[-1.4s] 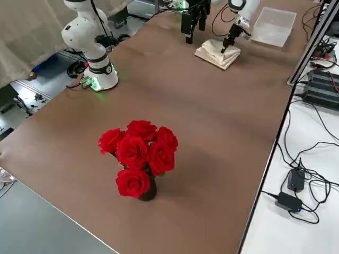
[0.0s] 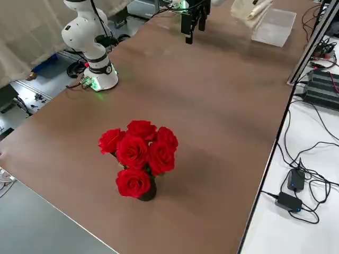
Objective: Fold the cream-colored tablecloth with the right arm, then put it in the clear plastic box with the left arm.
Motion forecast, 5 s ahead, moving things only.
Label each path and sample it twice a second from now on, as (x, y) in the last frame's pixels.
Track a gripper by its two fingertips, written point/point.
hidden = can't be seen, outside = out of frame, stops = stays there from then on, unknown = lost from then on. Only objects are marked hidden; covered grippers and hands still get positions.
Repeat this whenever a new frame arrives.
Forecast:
cream-colored tablecloth: (252, 9) (257, 7) (263, 5) (267, 9) (271, 13) (271, 19) (272, 24) (272, 28) stops
robot's left gripper: (254, 3)/(256, 3) outside outside (272, 3)/(274, 3) (276, 8)/(278, 8) (276, 13)/(278, 13) (274, 13)/(281, 13) (280, 1)/outside outside outside outside

